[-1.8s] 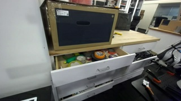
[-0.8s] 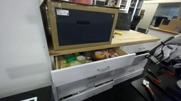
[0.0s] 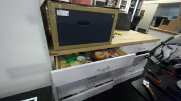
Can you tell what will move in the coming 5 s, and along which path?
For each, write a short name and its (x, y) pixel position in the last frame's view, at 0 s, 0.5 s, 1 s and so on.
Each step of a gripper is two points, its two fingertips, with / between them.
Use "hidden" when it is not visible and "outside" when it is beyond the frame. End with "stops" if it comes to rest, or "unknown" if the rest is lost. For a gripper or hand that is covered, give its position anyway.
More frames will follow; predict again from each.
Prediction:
gripper: (150, 64)/(145, 59) (150, 64)/(145, 59) (149, 64)/(144, 59) (150, 65)/(145, 60) (151, 66)/(146, 61) (152, 65)/(146, 60) (154, 61)/(149, 56) (154, 58)/(150, 53) (148, 56)/(144, 51) (148, 57)/(144, 52) (150, 59)/(145, 55)

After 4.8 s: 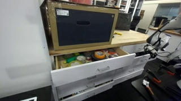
white drawer with dark hardware parts: (137, 60) (137, 60) (137, 60) (138, 60) (139, 61) (142, 62) (145, 62) (147, 63) stops
gripper: (150, 59)/(145, 54) (148, 59)/(143, 55) (147, 61)/(142, 57) (149, 63)/(143, 59) (150, 63)/(144, 59) (153, 64)/(146, 60) (156, 66)/(149, 62) (159, 67)/(152, 62) (162, 61)/(156, 56) (152, 54)/(148, 48) (150, 46)/(146, 40)

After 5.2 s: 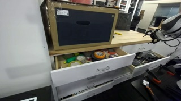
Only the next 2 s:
gripper: (148, 43)/(144, 37) (141, 38)/(137, 32) (136, 39)/(131, 33) (133, 38)/(128, 33) (136, 41)/(129, 37)

